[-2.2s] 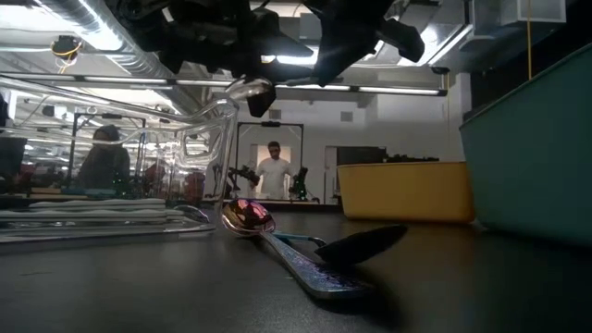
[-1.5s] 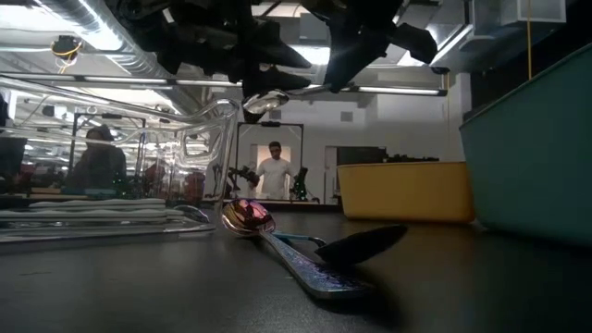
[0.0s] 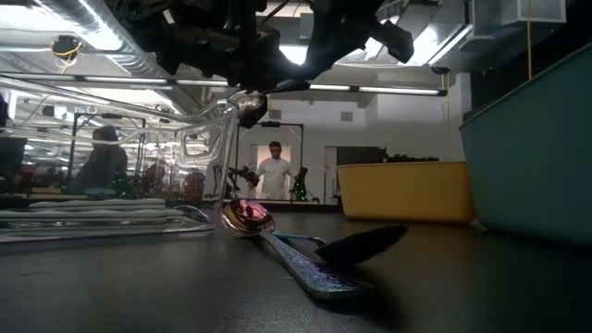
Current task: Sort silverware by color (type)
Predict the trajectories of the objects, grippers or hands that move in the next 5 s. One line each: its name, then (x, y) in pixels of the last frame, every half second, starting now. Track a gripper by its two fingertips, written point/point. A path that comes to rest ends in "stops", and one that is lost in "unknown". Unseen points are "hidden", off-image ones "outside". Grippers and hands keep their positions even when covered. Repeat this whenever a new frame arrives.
spoon with teal handle: (281, 87) (281, 85) (280, 82) hidden hidden hidden hidden (100, 170) (99, 185) (97, 205) (97, 206)
left gripper: (309, 74)/(310, 86) (310, 75)/(311, 84) (312, 73)/(311, 83) outside outside outside outside (91, 187)/(78, 191) (90, 189)/(77, 193) (93, 183)/(80, 187) (116, 140)/(101, 143)
right gripper: (302, 74)/(310, 79) (301, 69)/(314, 80) (321, 68)/(334, 78) (344, 64)/(357, 72) (366, 60)/(379, 64) (388, 55)/(402, 57) (393, 55)/(406, 56) stops

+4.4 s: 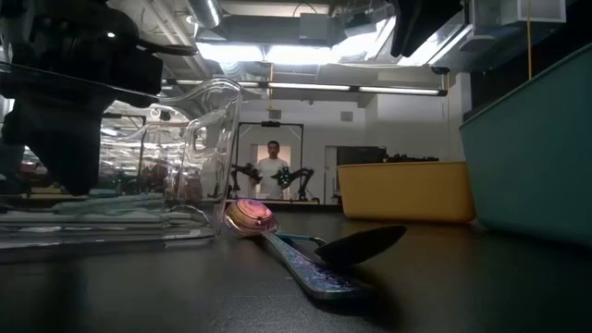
left gripper: (89, 191)/(76, 195) (112, 149)/(97, 152) (134, 106)/(117, 109) (153, 82)/(134, 84) (155, 131)/(130, 134) (157, 164)/(129, 165) (159, 193)/(130, 193) (159, 205)/(134, 205) (159, 208)/(137, 208) (161, 210)/(144, 210) (158, 211)/(144, 211)

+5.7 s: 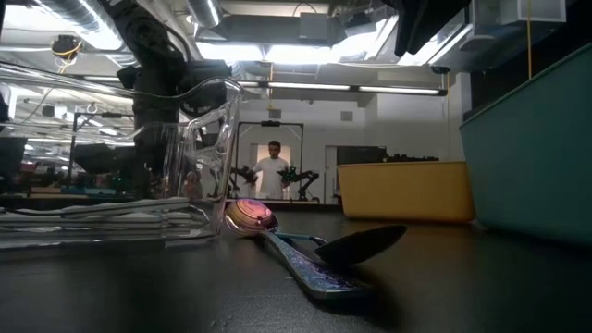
spoon with teal handle: (97, 207) (83, 208) (68, 209) stops
clear plastic bin: (115, 161) (108, 160) stops
shiny metal spoon: hidden hidden hidden (192, 199) (257, 163) (305, 98) (313, 63) (312, 53) stops
left gripper: (153, 213)/(141, 213) (153, 213)/(144, 213) (160, 213)/(153, 213) (187, 199)/(181, 201) (259, 155)/(255, 159) (303, 88)/(301, 93) (311, 50)/(309, 56) (311, 38)/(309, 44) stops
right gripper: (398, 56)/(412, 54) (398, 56)/(412, 54) (398, 56)/(412, 54) (413, 56)/(430, 54) outside outside outside (300, 4)/(316, 9) (292, 11)/(309, 14) (289, 13)/(303, 16) (289, 13)/(299, 15)

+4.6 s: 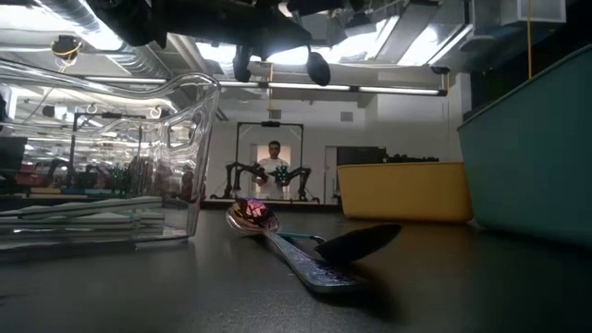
shiny metal spoon: (312, 51) (314, 54) (317, 56) (328, 52) (417, 30) hidden hidden hidden hidden hidden hidden
left gripper: (312, 36)/(310, 42) (312, 36)/(310, 42) (311, 36)/(310, 43) (314, 44)/(306, 54) (312, 67)/(304, 76) stops
right gripper: (289, 13)/(302, 16) (289, 13)/(298, 15) (287, 13)/(295, 15) (303, 6)/(310, 8) outside outside (523, 116)/(530, 117) (525, 167)/(532, 169) (522, 187)/(533, 189) (518, 186)/(540, 187) (520, 179)/(541, 181)

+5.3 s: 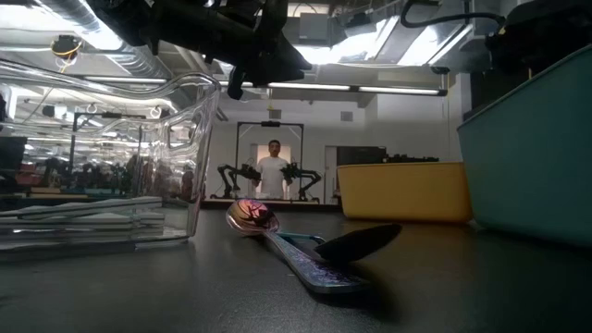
left gripper: (312, 68)/(304, 77) (312, 68)/(304, 77) (313, 68)/(305, 78) (313, 68)/(305, 78) (312, 72)/(304, 82) (314, 71)/(307, 82) (314, 71)/(307, 82) (312, 71)/(304, 81) (310, 70)/(302, 81) (296, 69)/(288, 79) (280, 67)/(271, 77)
right gripper: (521, 176)/(542, 178) (523, 93)/(544, 94) outside outside outside outside (309, 26)/(323, 28) (294, 100)/(312, 105) (279, 174)/(300, 181) (279, 200)/(302, 208) (283, 214)/(307, 222)

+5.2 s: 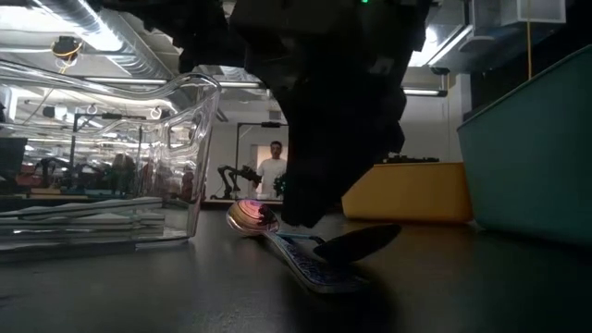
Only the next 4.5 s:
iridescent spoon with dark bowl: (337, 243) (349, 242) (361, 241) (365, 240) (372, 226) (385, 173) (393, 98) hidden hidden hidden
iridescent spoon with ornate handle: (291, 251) (290, 255) (289, 259) (291, 262) stops
left gripper: (273, 67)/(265, 76) (261, 67)/(254, 76) (250, 67)/(243, 77) (245, 67)/(239, 77) stops
right gripper: (285, 220)/(309, 228) (288, 230)/(307, 238) (291, 239)/(304, 249) (294, 243)/(304, 251) (316, 230)/(323, 234) (351, 179)/(356, 184) (362, 105)/(368, 110) outside outside outside

